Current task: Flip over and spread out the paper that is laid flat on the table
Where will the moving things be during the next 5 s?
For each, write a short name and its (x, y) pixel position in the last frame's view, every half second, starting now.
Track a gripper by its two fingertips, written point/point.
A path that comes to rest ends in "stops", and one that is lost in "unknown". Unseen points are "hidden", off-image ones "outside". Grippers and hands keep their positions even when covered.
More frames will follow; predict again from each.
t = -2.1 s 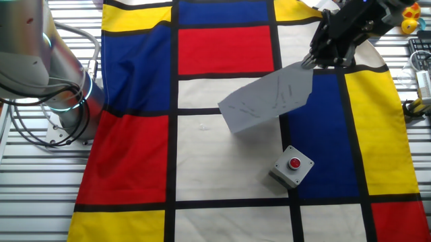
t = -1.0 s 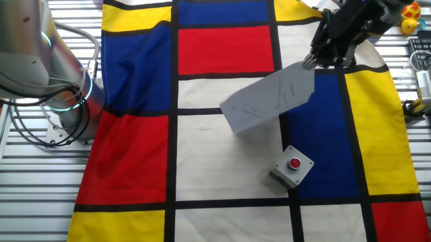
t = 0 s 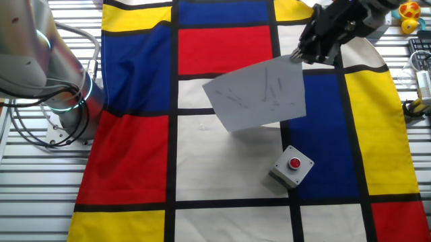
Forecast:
white paper sheet: (258, 95) (259, 95) (258, 94) (256, 93) (253, 86) (255, 80) (255, 81) (254, 85) (253, 87) (254, 88) (258, 84)

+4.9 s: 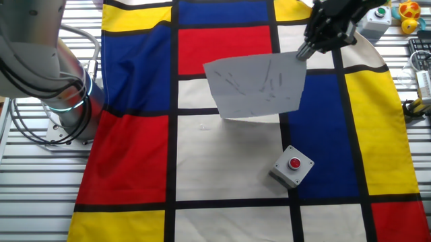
white paper sheet: (257, 86) (265, 77) (262, 83) (263, 90) (261, 97) (257, 102) (255, 104) stops
gripper: (300, 59)/(300, 59) (309, 53)/(309, 53) (305, 59)/(305, 59) (306, 61)/(306, 61) (298, 67)/(298, 67) (292, 70)/(292, 70) (283, 74)/(283, 74) stops

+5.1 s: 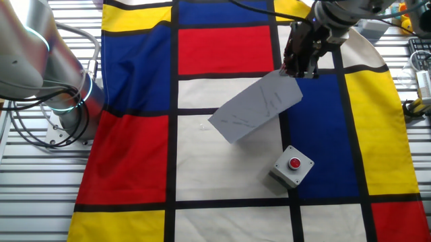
white paper sheet: (256, 106) (257, 106) (255, 99) (254, 91) (253, 82) (253, 80) (254, 81) (254, 79) (254, 76) (254, 73) (249, 61)
gripper: (285, 73)/(285, 73) (285, 73)/(285, 73) (282, 65)/(282, 65) (277, 48)/(277, 48) (280, 39)/(280, 39) (279, 39)/(279, 39) (279, 40)/(279, 40) (280, 39)/(280, 39) (279, 40)/(279, 40) (273, 25)/(273, 25) (270, 11)/(270, 11)

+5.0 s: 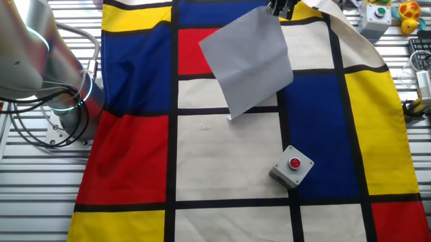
white paper sheet: (249, 61) (249, 61) (247, 61) (248, 62) (248, 63) (249, 63) (248, 64) (244, 56) (241, 51) (243, 54) (245, 58)
gripper: (270, 12)/(270, 12) (269, 13)/(269, 13) (269, 15)/(269, 15) (268, 17)/(268, 17) (268, 17)/(268, 17) (269, 17)/(269, 17) (268, 17)/(268, 17) (259, 5)/(259, 5) (256, 1)/(256, 1) (255, 3)/(255, 3) outside/(255, 7)

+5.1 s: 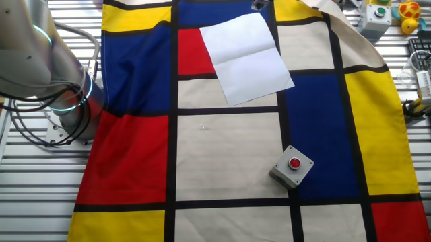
gripper: outside/(255, 9) (256, 2)/(256, 3) (262, 7)/(262, 7) (267, 30)/(267, 30) (271, 45)/(271, 45) (286, 50)/(286, 50) (284, 51)/(284, 51) (291, 50)/(291, 50) (294, 50)/(294, 50) (273, 49)/(273, 49) (248, 47)/(248, 47)

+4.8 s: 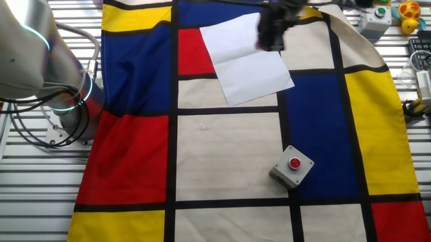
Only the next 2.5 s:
gripper: (257, 48)/(257, 48) (239, 47)/(239, 47) (220, 46)/(220, 46) (219, 53)/(219, 53) (223, 58)/(223, 58) (224, 58)/(224, 58)

